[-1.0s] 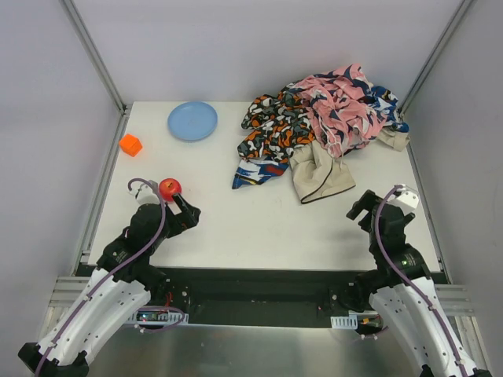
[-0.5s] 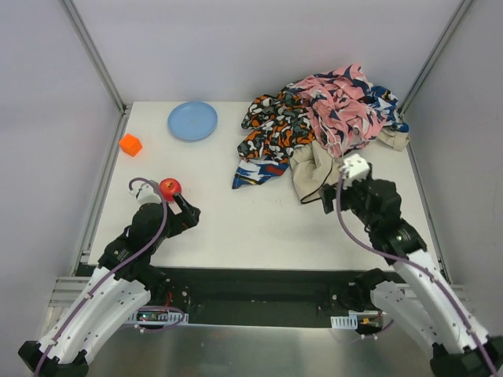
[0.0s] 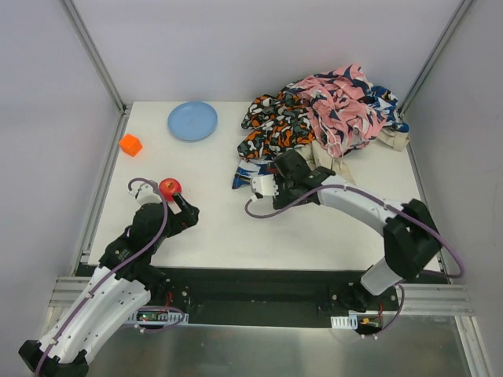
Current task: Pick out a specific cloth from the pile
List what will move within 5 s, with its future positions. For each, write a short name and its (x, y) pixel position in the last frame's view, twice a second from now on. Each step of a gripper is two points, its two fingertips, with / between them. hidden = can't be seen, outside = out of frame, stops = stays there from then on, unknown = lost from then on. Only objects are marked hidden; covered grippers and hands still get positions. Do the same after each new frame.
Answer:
black cloth: hidden hidden hidden hidden hidden (245, 146) (253, 140) (260, 135) (265, 132) (252, 116) (209, 160)
orange camouflage cloth: (277, 126) (277, 126) (273, 114) (273, 112) (263, 138) (269, 108) (293, 65) (308, 60) (308, 67) (316, 65) (326, 67)
pink patterned cloth: (340, 108) (340, 108) (338, 104) (338, 103) (338, 125) (344, 122) (359, 119) (363, 130) (363, 131) (370, 122) (376, 120)
beige cloth with black trim: (332, 164) (332, 163) (336, 152) (335, 151) (328, 179) (312, 167) (320, 140) (327, 134) (326, 137) (329, 133) (334, 132)
blue, white and red patterned cloth: (321, 140) (321, 140) (319, 133) (318, 132) (311, 163) (304, 165) (291, 157) (288, 155) (289, 154) (308, 147) (321, 144)
left gripper: (174, 194)/(153, 184) (175, 192)/(155, 184) (177, 190)/(157, 182) (178, 187)/(158, 180) (173, 191)/(152, 182) (192, 182)/(171, 174) (235, 156)/(218, 143) (249, 128)/(236, 119) (261, 124)/(250, 117) (241, 106)/(230, 97) (230, 124)/(222, 117)
right gripper: (272, 163)/(286, 156) (274, 158)/(288, 152) (280, 128)/(293, 124) (283, 112)/(296, 109) (278, 139)/(293, 132) (289, 121)/(303, 113) (308, 91)/(318, 83) (324, 87)/(332, 79) (323, 92)/(331, 83) (327, 87)/(336, 79) (334, 89)/(344, 81)

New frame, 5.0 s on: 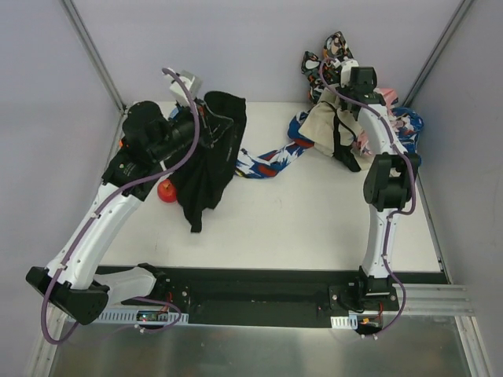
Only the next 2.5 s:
black cloth: (207, 159) (239, 188) (240, 210) (239, 211) stops
orange camouflage cloth: (326, 67) (318, 66) (317, 71) (317, 76) (316, 81) (316, 86)
beige cloth with black trim: (334, 131) (329, 141) (326, 147) (328, 147) stops
red apple: (168, 191) (159, 207) hidden hidden hidden (159, 206)
left gripper: (229, 123)/(222, 116) (241, 149)/(234, 143) (231, 193)/(222, 185) (210, 190)/(197, 181) (190, 187)/(172, 177) (171, 185)/(149, 173)
right gripper: (335, 88)/(344, 80) (323, 118)/(336, 116) (318, 132)/(338, 138) (331, 160)/(349, 168) (344, 188)/(360, 199) (355, 213)/(369, 225)

